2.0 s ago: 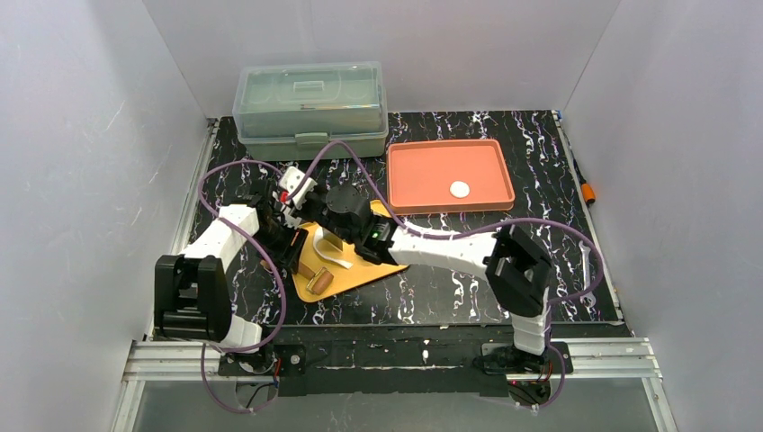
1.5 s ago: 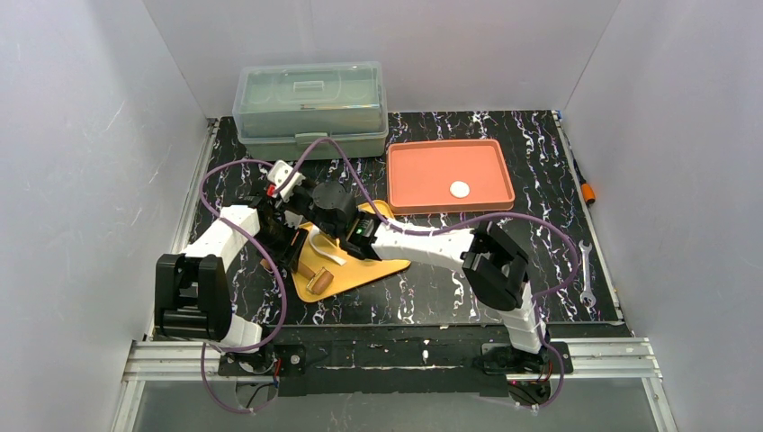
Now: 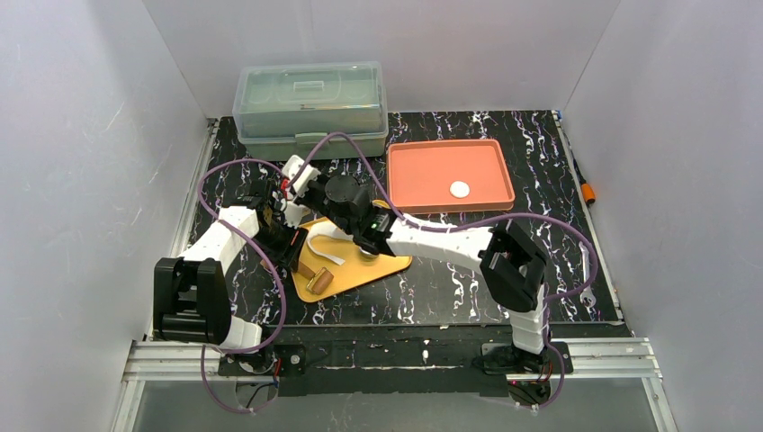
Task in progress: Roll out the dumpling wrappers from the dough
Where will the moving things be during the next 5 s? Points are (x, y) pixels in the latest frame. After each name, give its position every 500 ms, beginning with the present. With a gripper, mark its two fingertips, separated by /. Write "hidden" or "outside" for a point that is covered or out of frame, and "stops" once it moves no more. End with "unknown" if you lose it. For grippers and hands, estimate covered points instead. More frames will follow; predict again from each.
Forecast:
metal spatula with wooden handle: (322, 210) (322, 233) (324, 227) (328, 222) (318, 238) (333, 221) (364, 202) (429, 190) (429, 225) stops
robot's left gripper: (284, 264)/(297, 269) (284, 264)/(297, 269) (284, 262)/(297, 267) (284, 262)/(298, 267) (284, 262)/(298, 267) (284, 262)/(298, 267) (285, 257)/(299, 263) (312, 220)/(328, 232) (345, 223)/(360, 238) (361, 227)/(371, 239) (366, 230)/(369, 235)
robot's right gripper: (295, 177)/(299, 172) (280, 190)/(285, 185) (284, 183)/(288, 178) (296, 168)/(301, 163) (292, 190)/(297, 185) (280, 203)/(285, 197) (294, 176)/(300, 171) (440, 108)/(446, 108) (452, 156)/(457, 157) (460, 176)/(465, 177) (461, 178)/(466, 179)

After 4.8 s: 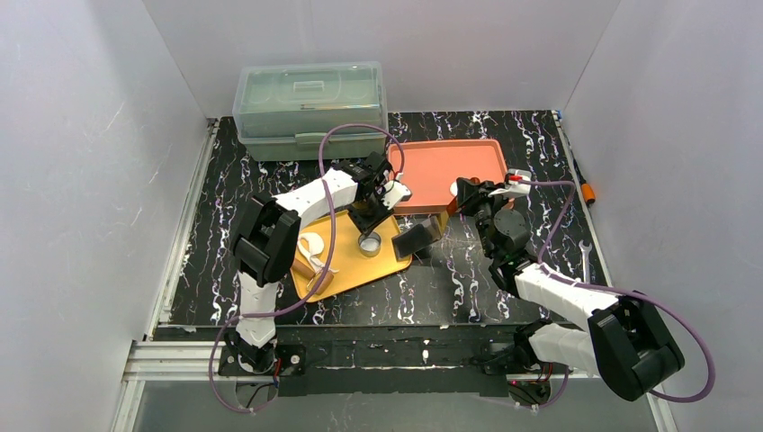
metal spatula with wooden handle: (430, 227) (430, 227) (429, 226) (425, 224) (421, 222) (417, 222) (411, 224) (408, 226) (405, 227) (402, 224) (398, 215)
metal ring cutter: (370, 245) (370, 242) (368, 239) (357, 230) (337, 222) (336, 226) (336, 226) hidden hidden hidden hidden
robot's left gripper: (366, 231)/(369, 234) (367, 231)/(367, 231) (369, 231)/(369, 231) (349, 221)/(349, 221) (331, 216)/(331, 217) (325, 216)/(334, 222) (331, 244)/(336, 249) (342, 247)/(345, 250) (345, 240)/(348, 244) stops
robot's right gripper: (461, 177)/(466, 178) (460, 177)/(465, 178) (458, 178)/(463, 179) (452, 174)/(456, 174) (451, 172)/(456, 173) (448, 173)/(452, 174) (443, 176)/(447, 177) (441, 178)/(445, 178) (437, 179)/(441, 180) (431, 179)/(435, 179) (412, 157)/(416, 156)

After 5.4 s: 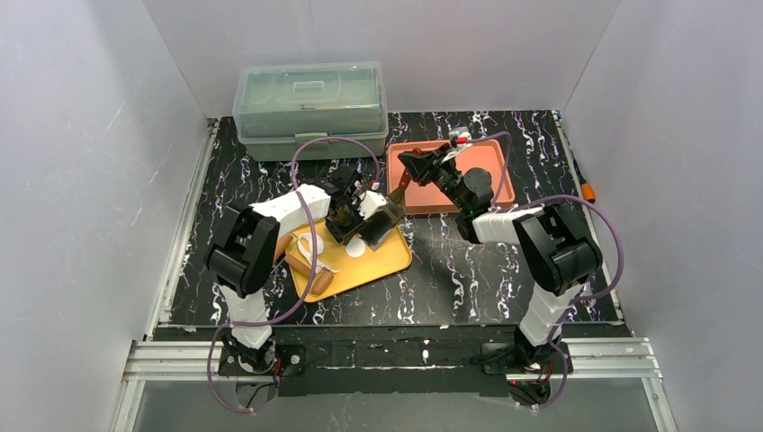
yellow cutting board: (347, 251) (347, 251) (340, 256) (335, 259) stops
metal spatula with wooden handle: (389, 209) (387, 209) (383, 219) (377, 226) (375, 227) (370, 226) (368, 225) (361, 223) (367, 228) stops
round white dough wrapper: (355, 247) (355, 247) (348, 256) (343, 263) (341, 263) (339, 262) (337, 262) (334, 266) (337, 271) stops
robot's left gripper: (345, 238)/(348, 242) (345, 238)/(348, 242) (346, 239)/(348, 243) (341, 233)/(347, 241) (261, 241)/(279, 246) (267, 274)/(278, 276) (271, 276)/(276, 276) (278, 276)/(278, 276) stops
robot's right gripper: (400, 154)/(404, 152) (398, 154)/(401, 153) (392, 164)/(395, 163) (384, 170)/(387, 168) (381, 169)/(384, 168) (382, 170)/(386, 168) (374, 169)/(377, 167) (362, 172)/(365, 169) (372, 173)/(375, 170) (373, 169)/(376, 167) (362, 172)/(365, 170)

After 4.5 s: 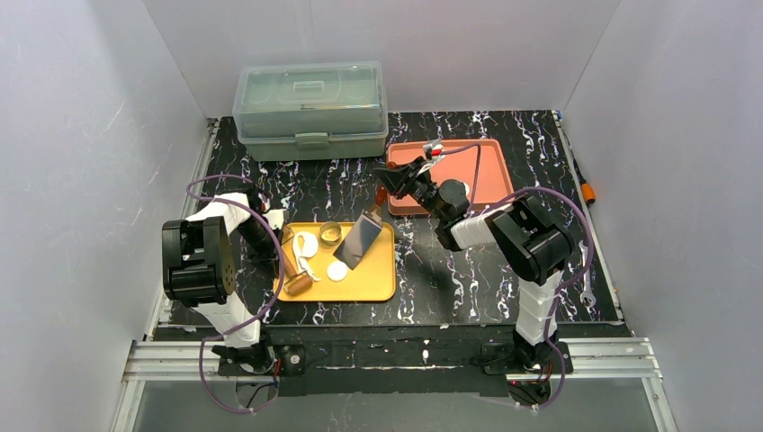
metal spatula with wooden handle: (366, 227) (362, 231) (358, 236) (354, 241) (349, 247) (345, 254) (348, 253) (354, 252) (355, 247) (359, 234) (383, 203)
metal ring cutter: (330, 234) (330, 236) (330, 238) (330, 240) (330, 240) (330, 240) (328, 237) (324, 234) (319, 230) stops
round white dough wrapper: (337, 271) (335, 276) (334, 281) (332, 286) (328, 291) (327, 295) (328, 291) (330, 286) (330, 280) (332, 264) (349, 226)
robot's right gripper: (375, 169)/(378, 167) (364, 171)/(367, 168) (363, 175)/(365, 173) (361, 185)/(363, 183) (354, 194)/(356, 192) (349, 199)/(352, 198) (360, 202)/(362, 202) (370, 198)/(372, 198) (372, 192)/(374, 193) (379, 183)/(382, 183) (420, 142)/(422, 143)

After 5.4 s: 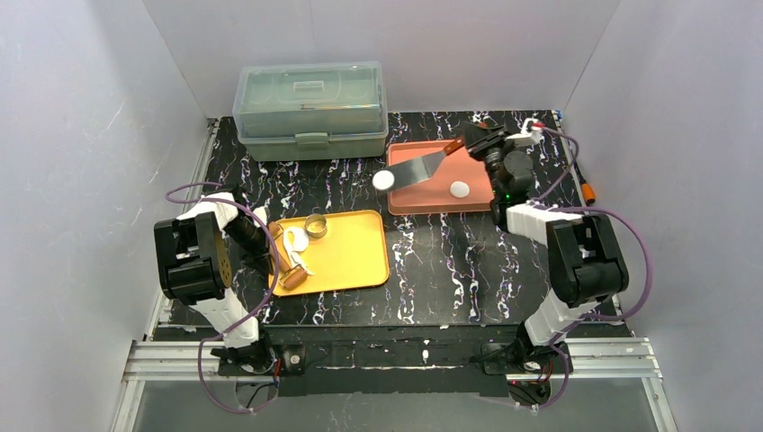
orange tray: (449, 177) (449, 177) (455, 175) (468, 173) (482, 170) (484, 169) (481, 170) (489, 168) stops
metal spatula with wooden handle: (423, 164) (435, 160) (442, 154) (447, 150) (453, 149) (455, 151) (449, 155) (449, 158) (452, 158) (450, 160) (443, 161)
round white dough wrapper: (383, 180) (403, 177) (418, 173) (427, 170) (435, 169) (434, 170) (434, 173) (446, 175) (451, 177) hidden hidden
thin white dough disc: (459, 189) (459, 189) hidden hidden hidden hidden (497, 180) stops
robot's right gripper: (464, 122)/(467, 124) (480, 118)/(484, 120) (454, 102)/(459, 101) (462, 92)/(468, 90) (457, 92)/(463, 91) (475, 101)/(481, 102) (449, 103)/(455, 102) (456, 100)/(462, 98) (447, 97)/(453, 94) (437, 102)/(443, 100) (430, 100)/(436, 98)

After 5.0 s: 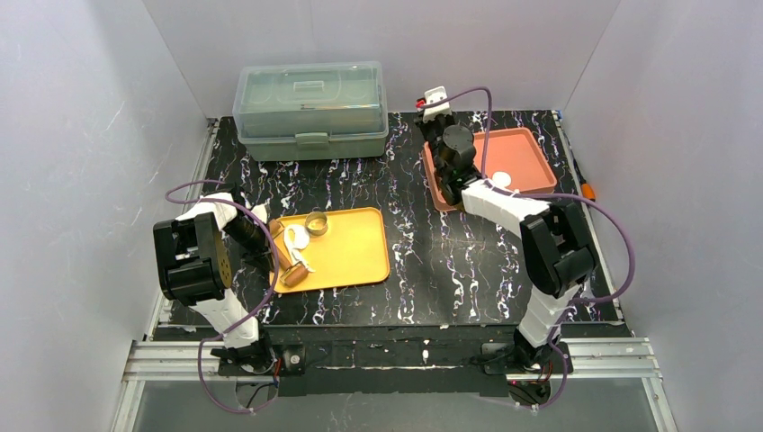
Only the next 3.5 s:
metal spatula with wooden handle: (442, 161) (431, 161) (431, 152) (393, 194) (363, 232) (366, 246) stops
thin white dough disc: (501, 179) (487, 185) hidden hidden (486, 185) stops
robot's left gripper: (275, 270)/(275, 270) (275, 270)/(275, 270) (273, 262)/(273, 262) (273, 255)/(273, 255) (273, 255)/(273, 255) (269, 251)/(272, 250) (251, 233)/(276, 232) (252, 229)/(283, 229)
robot's right gripper: (429, 103)/(435, 101) (426, 94)/(432, 93) (442, 92)/(449, 92) (397, 157)/(402, 157) (401, 186)/(405, 187) (395, 206)/(424, 213) (441, 168)/(478, 170) (513, 221)/(546, 232)

